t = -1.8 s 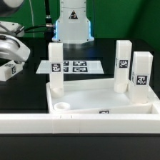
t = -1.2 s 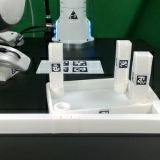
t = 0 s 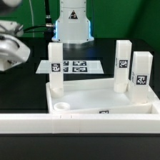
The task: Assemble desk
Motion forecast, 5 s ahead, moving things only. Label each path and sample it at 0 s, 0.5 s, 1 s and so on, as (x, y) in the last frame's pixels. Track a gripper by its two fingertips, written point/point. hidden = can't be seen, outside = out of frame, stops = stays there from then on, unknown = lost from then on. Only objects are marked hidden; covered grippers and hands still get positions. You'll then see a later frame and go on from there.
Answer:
white desk leg: (9, 62) (11, 56) (12, 52) (8, 53) (4, 52) (8, 52) (6, 54) (20, 56) (25, 58) (29, 55) (36, 52)
gripper: (4, 60)/(12, 61) (5, 49)/(14, 51) (3, 48)/(13, 49) outside/(9, 51) outside/(7, 47) outside/(13, 47) outside/(14, 47) (19, 47)/(35, 50) (17, 48)/(33, 50) (27, 40)/(44, 42) (24, 45)/(40, 46)

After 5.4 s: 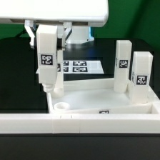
white desk leg: (47, 58) (52, 61) (56, 63) (56, 63) (53, 64) (58, 67) (63, 70) (65, 71) (58, 67) (50, 64) (53, 63)
gripper: (40, 48)/(57, 49) (41, 48)/(58, 49) (52, 54)/(68, 54) (49, 54)/(65, 55) (46, 55)/(63, 56) (53, 59)/(70, 60) (54, 60)/(71, 61) (56, 61)/(72, 63) (42, 54)/(59, 57) (42, 54)/(59, 55) (45, 57)/(62, 57)

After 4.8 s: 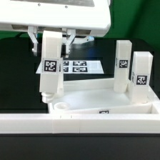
white desk leg: (51, 65) (56, 59) (57, 63) (59, 68) (61, 70) (57, 72) (59, 74) (60, 74) (61, 72) (63, 72) (65, 74)
gripper: (42, 55)/(59, 56) (46, 51)/(64, 50) (49, 54)/(66, 53) (49, 59)/(65, 58) (50, 61)/(66, 61) (48, 64)/(64, 64) (51, 66)/(66, 66) (52, 66)/(68, 66) (52, 64)/(68, 64) (52, 64)/(67, 63) (56, 65)/(72, 65)

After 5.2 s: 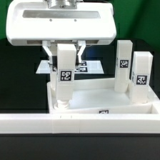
white desk leg: (66, 75) (65, 75) (62, 75) (62, 75) (62, 75) (61, 74) (61, 75) (61, 75) (59, 75) (58, 75) (57, 74)
white desk top with three legs: (102, 96) (101, 96) (100, 96) (100, 96) (99, 96) (99, 96) (98, 96) (98, 96) (97, 96) (96, 96) (96, 96)
gripper: (57, 66)/(72, 66) (57, 67)/(72, 66) (52, 66)/(68, 66) (53, 66)/(68, 66) (53, 66)/(69, 66) (53, 67)/(69, 66) (51, 66)/(67, 66) (52, 67)/(68, 67) (48, 66)/(64, 66) stops

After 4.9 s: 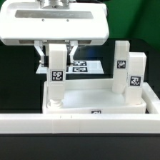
white desk leg: (57, 74) (58, 74) (58, 74) (58, 71) (57, 71) (55, 72) (52, 70) (55, 67) (55, 71) (57, 73) (58, 73)
gripper: (48, 66)/(64, 66) (48, 67)/(64, 66) (49, 67)/(64, 66) (49, 60)/(65, 60) (47, 63)/(63, 62) (48, 60)/(64, 60) (43, 62)/(58, 62) (46, 59)/(61, 58) (46, 64)/(62, 64) (47, 64)/(63, 64) (49, 66)/(65, 66)

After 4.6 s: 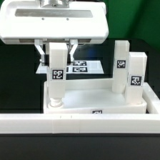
white desk leg: (58, 73) (58, 74) (58, 74) (58, 74) (57, 74) (55, 74) (56, 74) (54, 74) (53, 75) (53, 75) (54, 78)
white desk top with three legs: (96, 96) (96, 96) (96, 96) (96, 96) (95, 96) (94, 96) (94, 96) (93, 96) (93, 95) stops
gripper: (49, 65)/(64, 65) (49, 66)/(65, 66) (49, 66)/(65, 66) (49, 66)/(65, 66) (49, 66)/(65, 66) (46, 66)/(62, 66) (46, 66)/(62, 66) (45, 66)/(61, 66) (45, 67)/(60, 67) (44, 68)/(59, 67) (42, 68)/(61, 68)

